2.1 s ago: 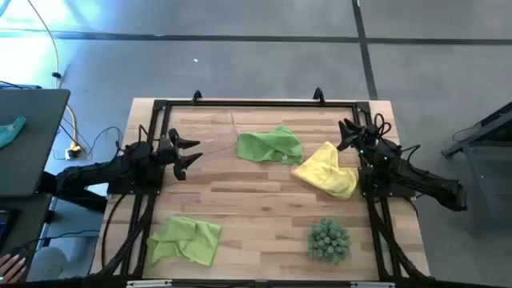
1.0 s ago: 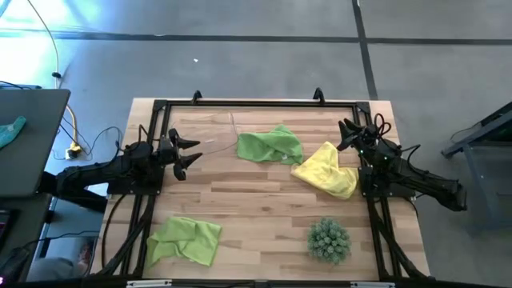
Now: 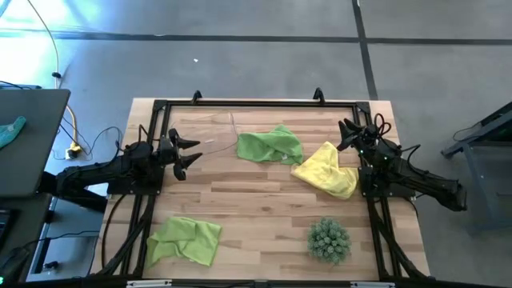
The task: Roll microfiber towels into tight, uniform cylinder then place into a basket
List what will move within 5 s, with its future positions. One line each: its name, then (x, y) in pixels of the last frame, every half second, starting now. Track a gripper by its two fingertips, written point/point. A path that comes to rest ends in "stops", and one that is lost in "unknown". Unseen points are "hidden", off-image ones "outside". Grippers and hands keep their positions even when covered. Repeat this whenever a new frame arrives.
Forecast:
robot's left gripper: (201, 143)/(203, 154) (201, 143)/(203, 154) (201, 143)/(203, 154) (200, 143)/(202, 153) (193, 135)/(193, 145) (179, 129)/(178, 141) (200, 120)/(201, 132) (249, 155)/(248, 165) (233, 214)/(233, 223) (189, 230)/(193, 239) (181, 228)/(184, 238)

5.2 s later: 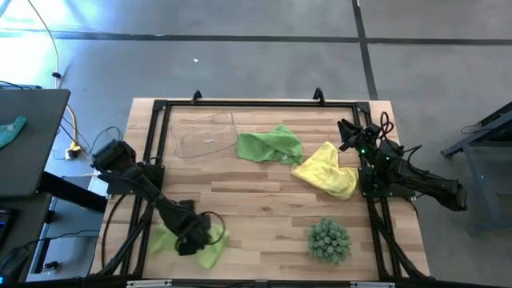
light green microfiber towel: (191, 243) (219, 220) (247, 197) (252, 192) stops
robot's left gripper: (195, 221)/(195, 232) (237, 189)/(237, 200) (256, 176)/(261, 186) (271, 182)/(275, 193) (259, 191)/(264, 201) (241, 191)/(246, 202) (231, 200)/(235, 210) (210, 199)/(213, 211) (211, 201)/(214, 214) (222, 211)/(224, 225) (223, 210)/(224, 224)
robot's right gripper: (338, 121)/(341, 120) (337, 121)/(340, 120) (336, 123)/(339, 120) (331, 127)/(334, 122) (311, 133)/(313, 127) (290, 154)/(291, 147) (270, 165)/(271, 158) (264, 192)/(263, 185) (267, 201)/(264, 195) (265, 194)/(262, 189) (264, 194)/(261, 189)

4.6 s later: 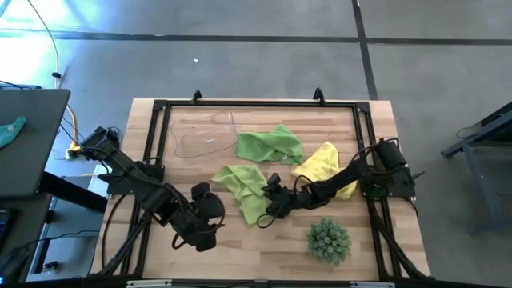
robot's left gripper: (222, 211)/(224, 224) (223, 210)/(224, 224) (226, 201)/(228, 215) (227, 199)/(229, 212) (227, 199)/(229, 213) (228, 196)/(230, 209) (231, 186)/(235, 199) (230, 190)/(233, 203) (231, 190)/(233, 203) (231, 189)/(231, 202) (234, 179)/(235, 193)
robot's right gripper: (264, 194)/(261, 189) (264, 195)/(262, 190) (263, 195)/(261, 189) (263, 195)/(261, 189) (264, 194)/(261, 189) (258, 193)/(255, 188) (257, 189)/(254, 185) (250, 190)/(248, 184) (253, 186)/(253, 182) (253, 183)/(253, 183) (265, 173)/(265, 173)

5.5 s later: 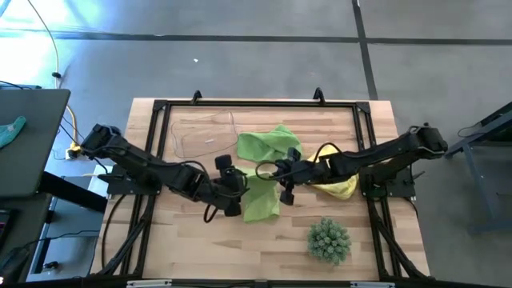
light green microfiber towel: (255, 192) (255, 192) (255, 192) (255, 192) (254, 193) (248, 174) (240, 182) (248, 195) (242, 170) (240, 185) (241, 199)
robot's left gripper: (247, 174)/(250, 186) (242, 172)/(244, 183) (232, 168)/(234, 178) (231, 167)/(233, 172) (235, 170)/(235, 170) (223, 151)/(223, 151) (217, 167)/(217, 167) (214, 175)/(214, 175) (212, 157)/(212, 157) (210, 192)/(210, 192) (207, 218)/(207, 218)
robot's right gripper: (269, 176)/(269, 176) (269, 176)/(269, 176) (269, 176)/(269, 176) (268, 175)/(268, 175) (265, 175)/(265, 175) (264, 162)/(264, 162) (263, 179)/(263, 179) (268, 174)/(268, 174) (264, 153)/(264, 153) (262, 189)/(262, 189) (261, 219)/(261, 219)

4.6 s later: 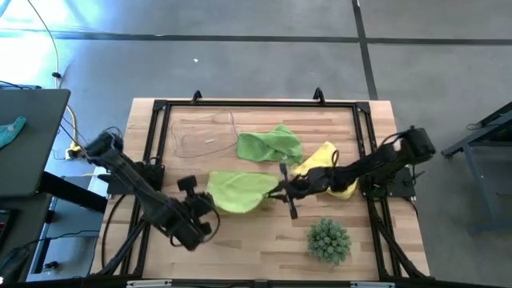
light green microfiber towel: (241, 190) (241, 201) (242, 198) (242, 196) (242, 194) stops
robot's left gripper: (210, 200)/(210, 200) (208, 219)/(208, 219) (214, 200)/(214, 200) (214, 186)/(214, 186) (221, 181)/(221, 181) (222, 177)/(222, 177) (223, 174)/(223, 174) (222, 175)/(222, 175) (223, 175)/(223, 175) (221, 175)/(222, 176) (212, 174)/(214, 180)
robot's right gripper: (262, 198)/(262, 198) (262, 222)/(262, 222) (261, 201)/(261, 201) (264, 189)/(264, 189) (268, 187)/(268, 187) (269, 182)/(269, 182) (269, 181)/(269, 181) (270, 180)/(270, 179) (268, 183)/(271, 179) (270, 187)/(273, 183) (267, 192)/(270, 188)

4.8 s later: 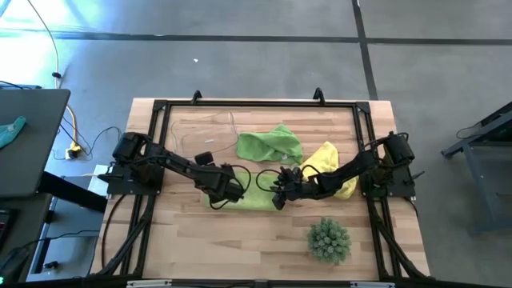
light green microfiber towel: (241, 191) (242, 193) (249, 193) (250, 197) (250, 201) (251, 204) (253, 205) (255, 205) (256, 206) (257, 206) (258, 198)
robot's left gripper: (210, 170)/(212, 175) (227, 187)/(228, 193) (234, 210)/(235, 215) (228, 201)/(228, 207) (219, 205)/(220, 211) (235, 222)/(235, 227) (227, 217)/(226, 222) (236, 223)/(236, 229) (230, 222)/(228, 228) (227, 217)/(224, 222) (234, 221)/(232, 227)
robot's right gripper: (270, 188)/(273, 184) (268, 201)/(270, 197) (273, 187)/(275, 182) (265, 197)/(267, 192) (269, 190)/(272, 185) (263, 185)/(265, 180) (268, 198)/(271, 193) (270, 176)/(273, 171) (265, 195)/(267, 188) (269, 199)/(272, 194) (272, 178)/(275, 173)

